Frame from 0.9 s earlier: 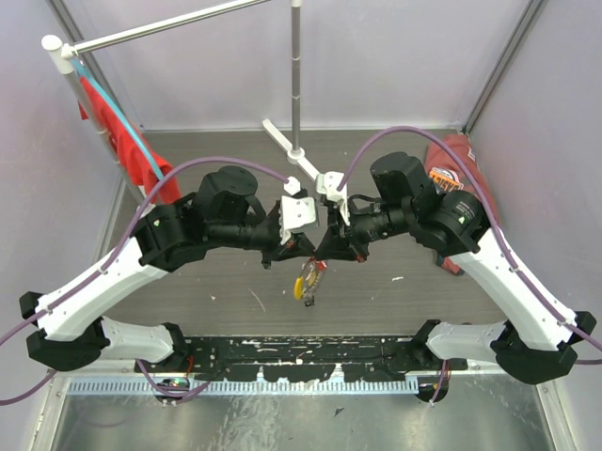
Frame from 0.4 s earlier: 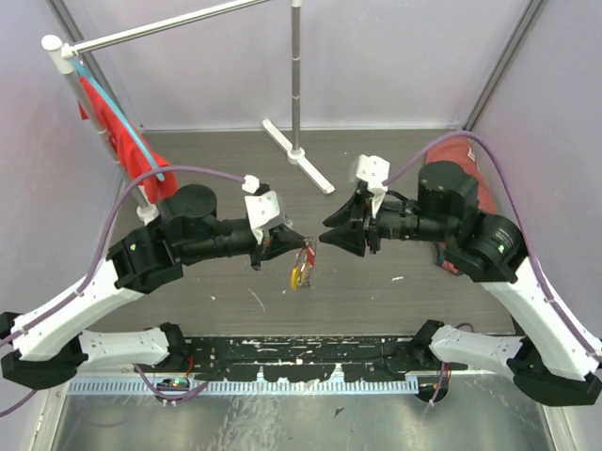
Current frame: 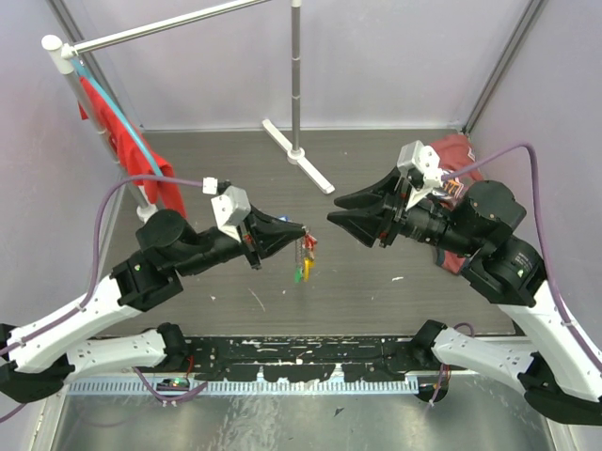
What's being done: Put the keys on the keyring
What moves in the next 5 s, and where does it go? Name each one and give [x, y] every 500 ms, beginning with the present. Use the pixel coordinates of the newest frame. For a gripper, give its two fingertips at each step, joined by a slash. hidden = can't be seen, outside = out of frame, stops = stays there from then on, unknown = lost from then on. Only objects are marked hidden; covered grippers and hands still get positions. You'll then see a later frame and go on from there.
large keyring with coloured tags: [305, 255] [299, 245] [308, 249] [312, 254] [314, 259] [313, 258] [313, 262] [317, 263] [318, 262] [318, 261] [313, 255]
robot's left gripper: [305, 229]/[305, 229] [295, 209]/[295, 209] [304, 216]/[304, 216] [310, 220]/[310, 220] [317, 225]/[317, 225] [317, 226]/[317, 226] [317, 227]/[317, 227] [323, 229]/[323, 229] [323, 230]/[323, 230] [322, 230]/[322, 230] [318, 225]/[318, 225]
robot's right gripper: [326, 212]/[332, 199] [312, 210]/[315, 202] [310, 228]/[310, 215] [313, 232]/[314, 221] [316, 239]/[317, 226] [317, 233]/[317, 230] [323, 229]/[323, 228] [319, 228]/[320, 226] [324, 228]/[325, 226] [326, 231]/[327, 222] [331, 227]/[336, 210]

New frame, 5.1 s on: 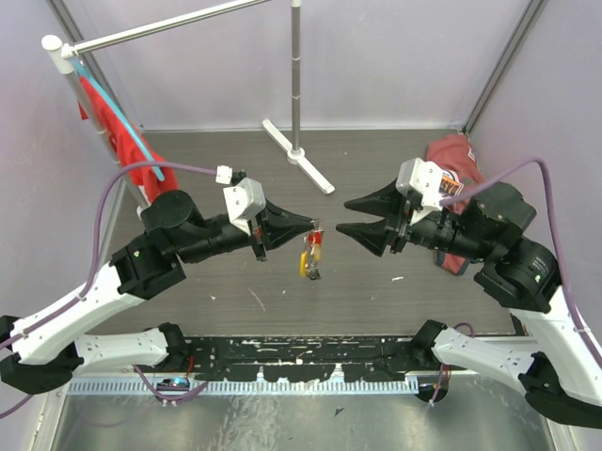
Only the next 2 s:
large keyring with coloured tags: [311, 252] [294, 251] [305, 256] [317, 262] [329, 268]
robot's left gripper: [314, 223]/[314, 223] [292, 219]/[292, 219] [299, 238]/[299, 238] [332, 241]/[336, 245] [298, 211]/[321, 224]
robot's right gripper: [337, 223]/[344, 203] [344, 208]/[374, 172] [365, 195]/[402, 166] [365, 191]/[404, 170] [351, 187]/[390, 175]

